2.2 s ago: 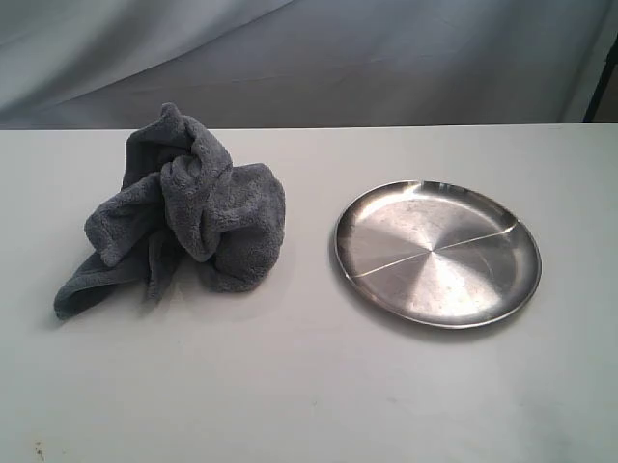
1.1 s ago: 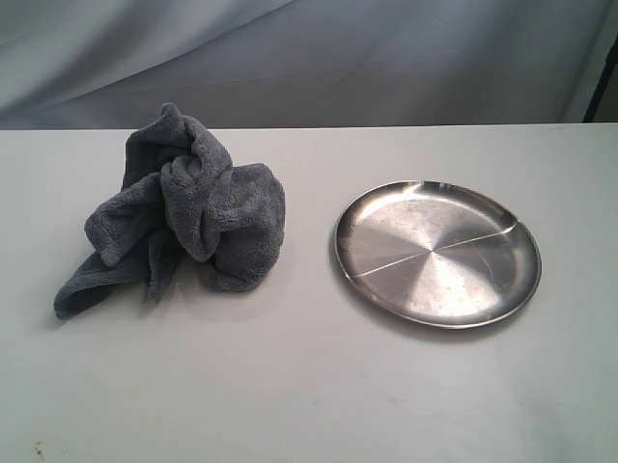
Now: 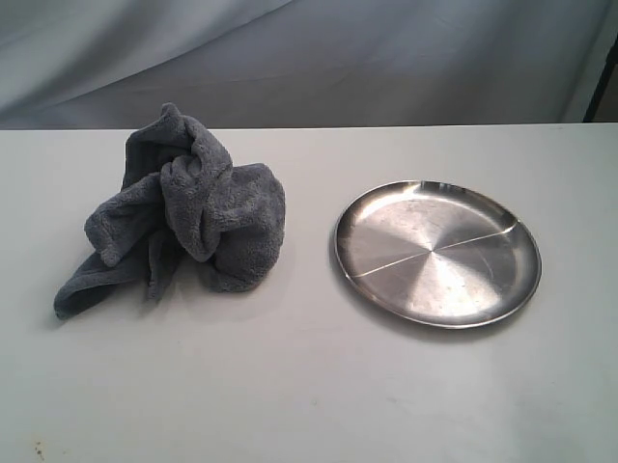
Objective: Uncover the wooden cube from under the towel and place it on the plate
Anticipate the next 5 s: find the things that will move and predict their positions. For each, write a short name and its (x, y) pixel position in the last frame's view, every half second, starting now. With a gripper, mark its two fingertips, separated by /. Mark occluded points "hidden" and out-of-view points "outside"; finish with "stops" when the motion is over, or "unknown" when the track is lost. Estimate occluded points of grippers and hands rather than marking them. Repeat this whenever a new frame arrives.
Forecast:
robot's right gripper: outside outside outside outside outside (354, 142)/(354, 142) (261, 248)/(261, 248) (210, 190)/(210, 190) (282, 98)/(282, 98) (230, 268)/(230, 268) (200, 122)/(200, 122)

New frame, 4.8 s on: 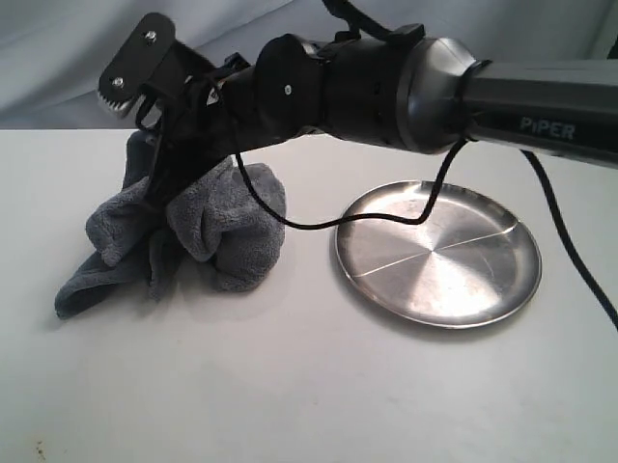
grey towel: (178, 214) (178, 214) (178, 214) (178, 214) (178, 214) (178, 214) (179, 213) (185, 205) (195, 190) (205, 176) (191, 150)
wooden cube: hidden hidden hidden hidden hidden hidden hidden hidden hidden (245, 258) (225, 262)
robot's right gripper: (159, 148)/(159, 148) (273, 212)/(273, 212) (272, 250)/(272, 250) (220, 196)/(220, 196) (204, 229)/(237, 162) (175, 234)/(217, 163) (201, 232)/(229, 189) (213, 166)/(216, 162) (224, 88)/(227, 83) (222, 59)/(225, 54) outside

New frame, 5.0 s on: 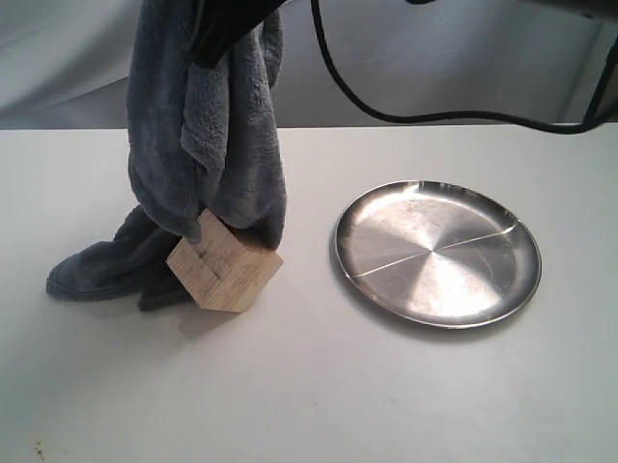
grey towel: (191, 150) (201, 129) (210, 108) (307, 95) (294, 103) (277, 119) (267, 149) (280, 209) (271, 219) (253, 207) (254, 256)
wooden cube: (225, 262) (178, 290) (130, 318) stops
robot's right gripper: outside outside outside outside outside outside outside (256, 194)/(258, 191) (208, 257)/(237, 190) (183, 173)/(212, 91) (249, 271)/(255, 218)

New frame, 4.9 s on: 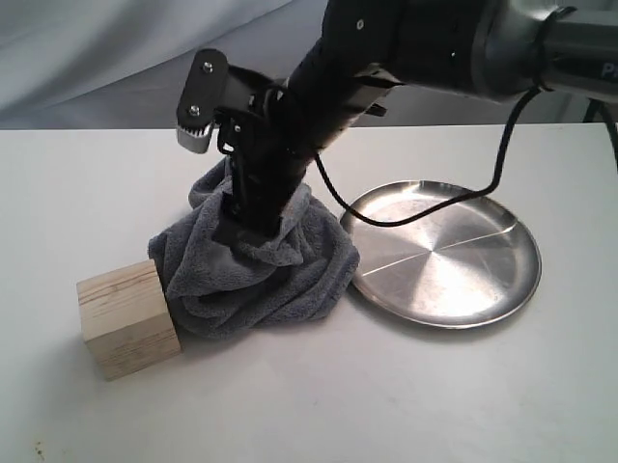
grey towel: (254, 256) (254, 256) (245, 232) (236, 207) (233, 198) stops
robot's right gripper: (216, 234)/(234, 169) (270, 289)/(271, 280) (268, 295)/(269, 288) (238, 240)/(241, 235) (227, 235)/(230, 230) (201, 280)/(201, 278) (113, 297)/(113, 291) (121, 328)/(131, 232) (131, 342)/(135, 248) (132, 341)/(134, 248) (142, 361)/(144, 271)

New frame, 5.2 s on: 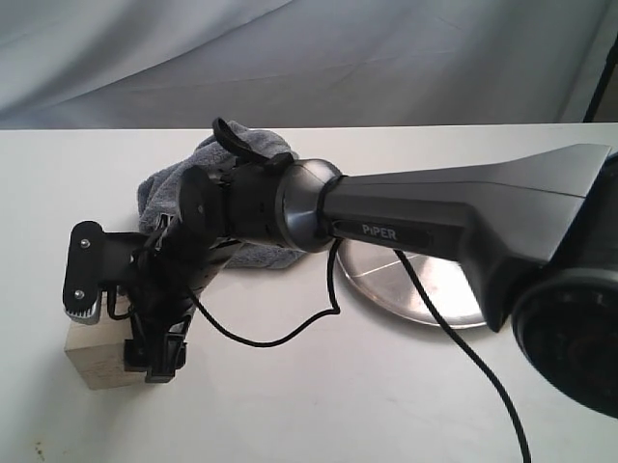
wooden cube: (119, 335) (117, 339) (122, 278) (242, 239) (371, 193) (438, 203) (447, 228) (444, 230) (441, 232) (438, 229) (436, 227)
robot's right gripper: (133, 369)/(139, 292) (131, 368)/(135, 291) (102, 318)/(105, 232) (223, 265)/(225, 195) (349, 205)/(361, 157) (413, 212)/(430, 165) (420, 236)/(438, 191) (424, 227)/(448, 186) (414, 239)/(441, 201) (407, 231)/(435, 196) (400, 242)/(438, 199)

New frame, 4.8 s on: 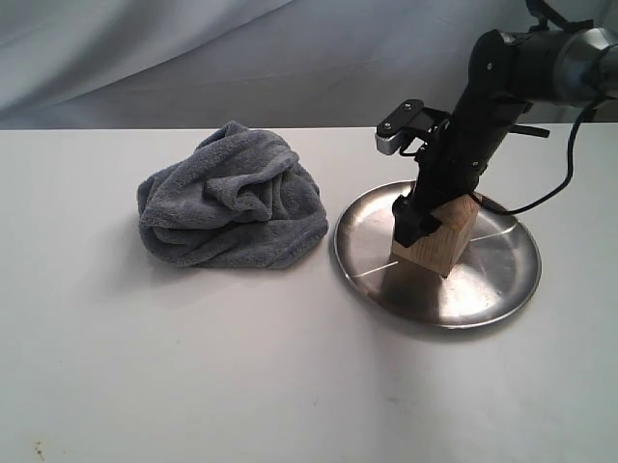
robot's right gripper: (402, 241)/(439, 198) (398, 229)/(439, 187) (418, 157)/(469, 106) (484, 59)/outside outside outside outside outside outside stops

